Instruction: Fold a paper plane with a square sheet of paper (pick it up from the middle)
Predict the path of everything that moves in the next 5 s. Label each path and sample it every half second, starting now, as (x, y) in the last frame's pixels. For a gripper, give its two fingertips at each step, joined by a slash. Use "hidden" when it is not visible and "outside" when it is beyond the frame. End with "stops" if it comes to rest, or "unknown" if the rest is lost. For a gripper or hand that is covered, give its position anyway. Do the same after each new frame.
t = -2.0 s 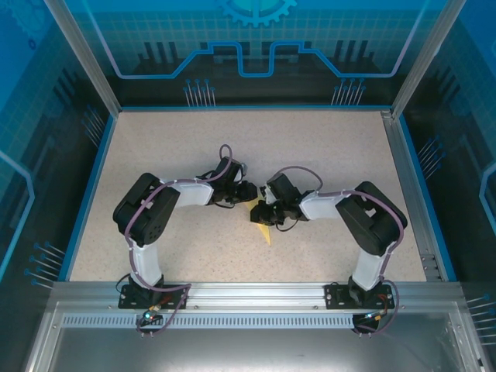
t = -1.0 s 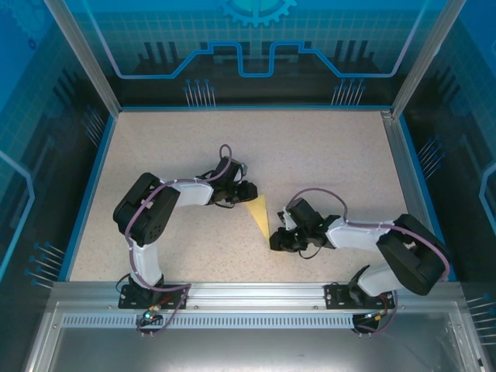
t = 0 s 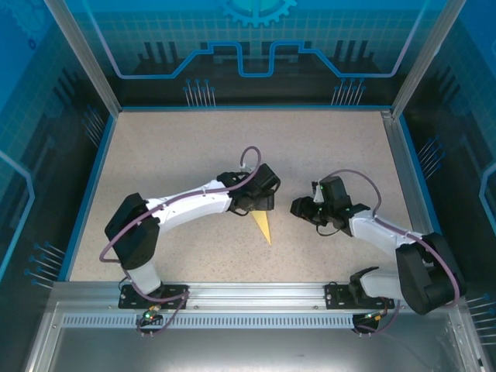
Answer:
robot's left gripper: (243, 200)/(266, 200) (248, 207)/(270, 208) (241, 205)/(257, 202) (246, 204)/(258, 200) (257, 210)/(264, 208) (261, 218)/(265, 216) (262, 215)/(267, 213) (255, 203)/(260, 201) (254, 201)/(259, 198) (250, 194)/(257, 192) (256, 191)/(262, 190)
robot's right gripper: (292, 209)/(300, 212) (291, 212)/(299, 216) (272, 223)/(275, 224) (261, 228)/(262, 229) (262, 231)/(263, 231) (263, 231)/(263, 231) (266, 231)/(266, 231) (268, 233)/(268, 233) (271, 235)/(271, 235) stops

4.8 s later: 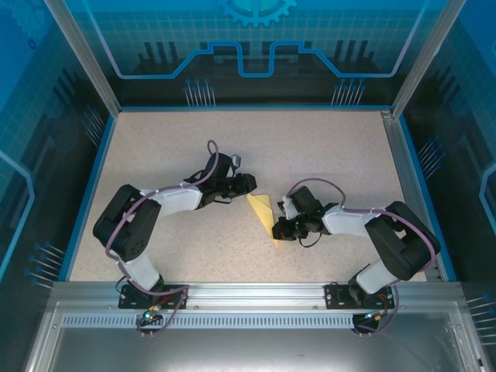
robot's left gripper: (248, 187)/(255, 185) (258, 205)/(264, 204) (259, 205)/(264, 204) (258, 204)/(264, 203) (258, 204)/(264, 203) (245, 192)/(262, 185) (249, 204)/(270, 200) (254, 210)/(275, 207) (255, 212)/(270, 211) stops
robot's right gripper: (273, 236)/(273, 236) (272, 235)/(272, 235) (258, 217)/(259, 217) (263, 229)/(265, 229) (276, 247)/(280, 248) (288, 226)/(296, 229) (294, 220)/(303, 224) (296, 225)/(305, 230) stops

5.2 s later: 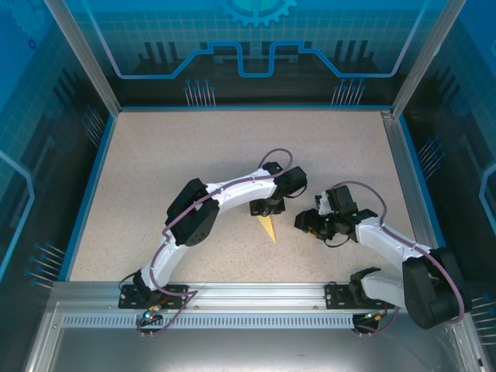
yellow folded paper plane: (263, 211) (262, 212) (260, 213) (260, 213) (260, 214) (258, 215) stops
robot's left gripper: (255, 212)/(267, 211) (253, 214)/(260, 214) (249, 217)/(251, 217) (248, 216)/(250, 216) (248, 216)/(249, 216) (246, 217)/(248, 217) stops
robot's right gripper: (295, 225)/(304, 230) (293, 225)/(302, 230) (277, 222)/(285, 225) (268, 216)/(275, 218) (262, 217)/(269, 219) (259, 222)/(265, 223) (258, 223)/(267, 223) (257, 224)/(263, 224) stops

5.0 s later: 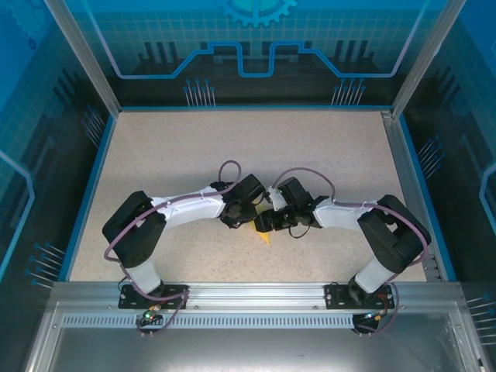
yellow folded paper plane: (255, 215) (255, 214) (255, 215) (256, 213) (262, 204) (270, 204) (270, 205) (268, 202) (264, 199) stops
robot's left gripper: (243, 219)/(246, 218) (246, 214)/(249, 213) (245, 215)/(248, 214) (245, 215)/(247, 214) (236, 212)/(242, 209) (221, 214)/(228, 210) (219, 214)/(227, 209) (219, 215)/(227, 210) (219, 215)/(227, 210) (217, 212)/(229, 207) (187, 199)/(214, 189)
robot's right gripper: (255, 226)/(265, 224) (256, 226)/(265, 224) (259, 226)/(265, 224) (259, 225)/(263, 224) (267, 211)/(268, 211) (273, 213)/(275, 213) (272, 214)/(276, 214) (270, 210)/(272, 209) (265, 208)/(269, 207) (262, 204)/(274, 203) (308, 169)/(336, 172)

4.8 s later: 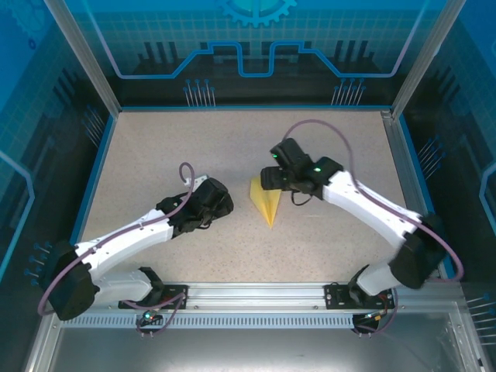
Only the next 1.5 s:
robot's left gripper: (209, 208)/(226, 201) (157, 191)/(185, 182) (154, 181)/(181, 177) (154, 178)/(180, 174)
robot's right gripper: (268, 179)/(289, 178) (334, 193)/(362, 194) (326, 176)/(352, 175) (321, 176)/(347, 173)

